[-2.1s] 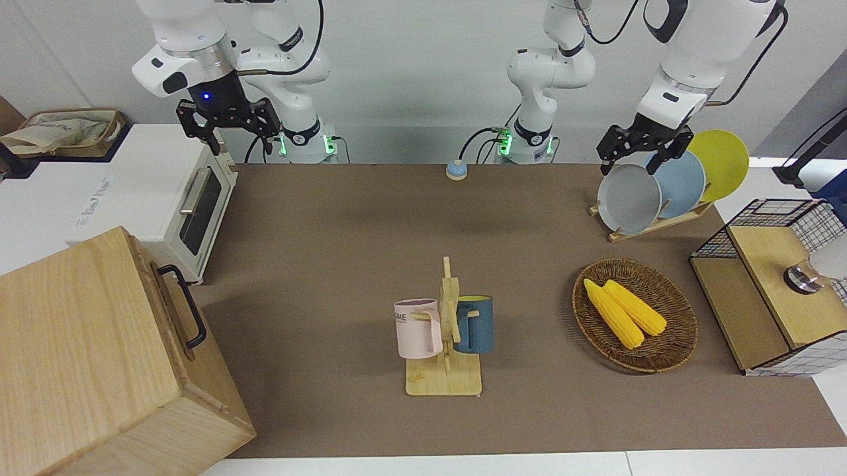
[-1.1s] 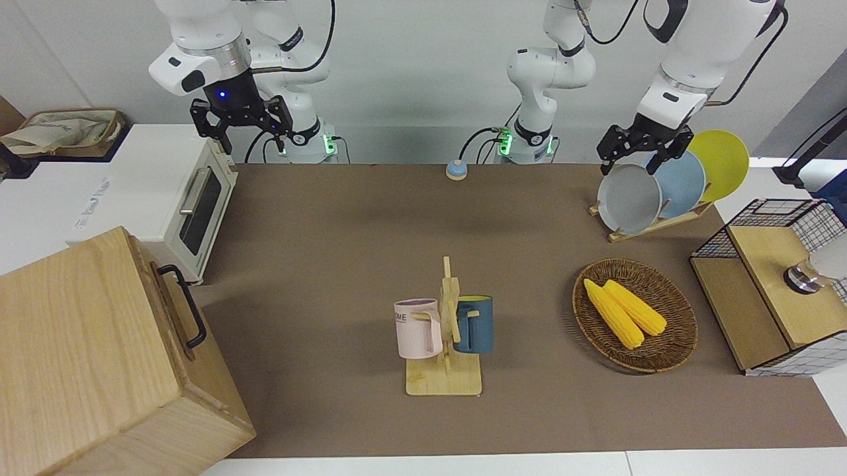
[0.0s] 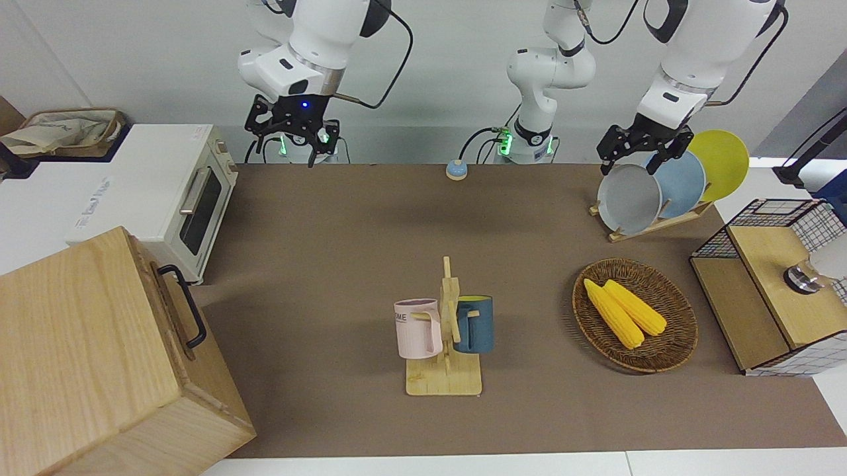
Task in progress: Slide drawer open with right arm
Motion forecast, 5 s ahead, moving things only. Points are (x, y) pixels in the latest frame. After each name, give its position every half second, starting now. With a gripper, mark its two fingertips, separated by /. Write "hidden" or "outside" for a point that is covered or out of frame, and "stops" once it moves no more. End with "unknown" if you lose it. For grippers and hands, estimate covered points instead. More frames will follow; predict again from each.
left gripper: (258, 155)/(311, 167) (264, 161)/(313, 180) (290, 202)/(318, 230) (266, 222)/(293, 250) (242, 242)/(269, 271) (219, 263)/(247, 290) (196, 284)/(226, 308) (184, 296)/(211, 317) (174, 306)/(197, 323) (182, 308)/(197, 319) (192, 308)/(200, 314)

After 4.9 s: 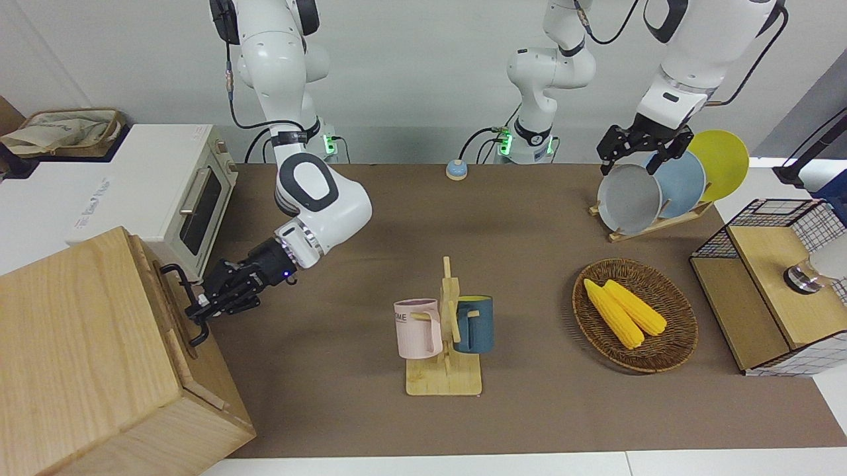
wooden drawer with black handle: (97, 360) (117, 349) (139, 337) (183, 314) (202, 303) (221, 292) (233, 286) stops
small green box: hidden hidden (167, 308) (209, 287) (228, 276) (248, 266) (260, 259) stops
left gripper: (189, 309)/(197, 316) (210, 299)/(216, 306) (231, 288)/(237, 294) (275, 265)/(282, 271) (293, 253)/(300, 260) (312, 242)/(318, 249) (324, 224)/(334, 238) (330, 200)/(347, 229) (331, 198)/(349, 229) (338, 197)/(357, 226) (333, 189)/(366, 208)

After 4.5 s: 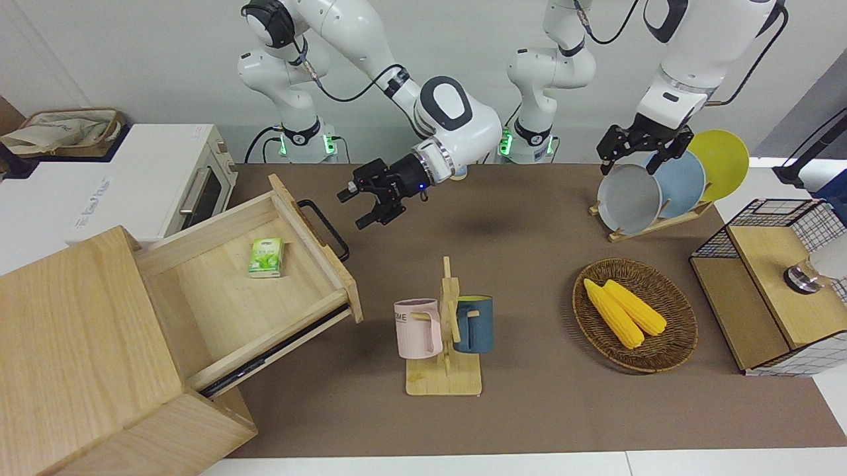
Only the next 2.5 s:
left gripper: (339, 197)/(357, 226) (333, 189)/(367, 206) (323, 180)/(369, 187) (283, 169)/(332, 172) (242, 159)/(294, 156) (221, 153)/(274, 148)

